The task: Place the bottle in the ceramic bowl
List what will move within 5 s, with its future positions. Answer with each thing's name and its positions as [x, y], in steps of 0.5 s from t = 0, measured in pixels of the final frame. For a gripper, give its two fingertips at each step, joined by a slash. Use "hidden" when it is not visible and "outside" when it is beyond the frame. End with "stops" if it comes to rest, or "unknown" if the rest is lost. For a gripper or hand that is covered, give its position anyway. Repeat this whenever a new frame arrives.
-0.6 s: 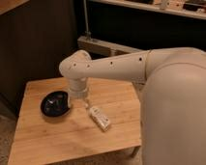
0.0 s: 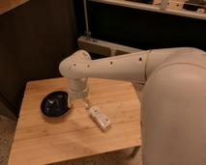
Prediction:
robot's right gripper: [69, 104]/[89, 104] [69, 104]/[89, 104] [69, 104]/[90, 103] [81, 95]/[99, 93] [85, 93]/[102, 90] [86, 94]/[102, 91] [87, 99]/[103, 94] [84, 107]/[100, 101] [84, 109]/[100, 103] [84, 112]/[99, 105] [84, 113]/[99, 106]

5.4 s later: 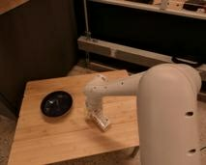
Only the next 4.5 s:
small white bottle: [98, 117] [98, 118] [97, 112] [91, 101] [83, 92] [77, 90] [69, 90] [64, 93] [61, 95] [61, 96]
robot's right gripper: [84, 115]/[98, 107] [88, 114]/[96, 110] [92, 108]/[94, 107] [91, 92]/[92, 92] [83, 86]/[84, 86] [77, 84]/[78, 84] [69, 83]/[70, 83] [63, 86]/[65, 86] [54, 87]/[67, 88] [50, 88]/[70, 89]

